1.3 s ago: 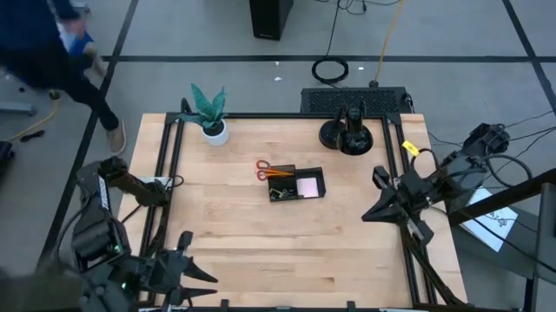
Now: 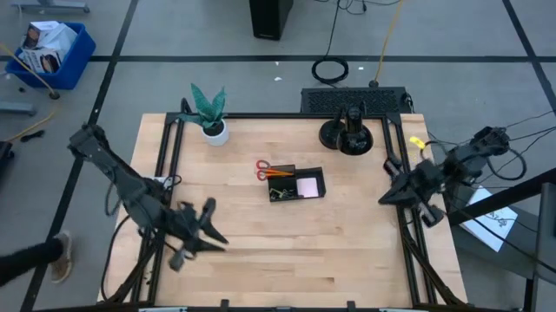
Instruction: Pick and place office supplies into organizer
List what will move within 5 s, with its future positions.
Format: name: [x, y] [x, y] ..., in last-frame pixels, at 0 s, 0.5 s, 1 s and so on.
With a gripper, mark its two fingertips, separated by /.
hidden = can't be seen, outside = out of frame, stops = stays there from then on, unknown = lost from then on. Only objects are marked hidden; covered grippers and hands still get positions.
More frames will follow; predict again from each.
robot's left gripper: [231, 246]/[227, 253] [200, 212]/[196, 218] [198, 214]/[194, 219] [181, 191]/[177, 197] [190, 207]/[186, 213] [206, 208]/[203, 213] [210, 205]/[208, 210] [214, 195]/[213, 200] [217, 186]/[215, 191] [220, 185]/[219, 190] [221, 182]/[221, 187]
robot's right gripper: [378, 205]/[378, 205] [392, 193]/[392, 193] [385, 194]/[385, 194] [410, 187]/[409, 187] [396, 197]/[396, 197] [381, 210]/[381, 210] [373, 217]/[373, 217] [361, 212]/[361, 212] [353, 202]/[353, 201] [351, 198]/[351, 198] [347, 185]/[347, 185]

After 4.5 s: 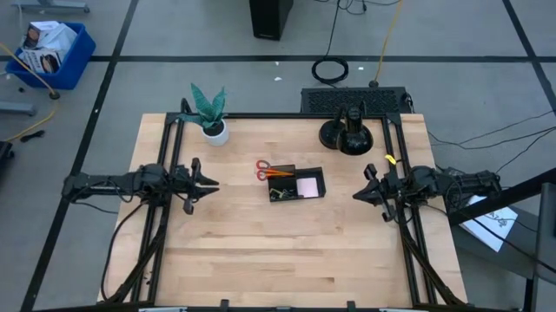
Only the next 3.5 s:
robot's right gripper: [351, 198]/[351, 198] [347, 185]/[347, 185] stops

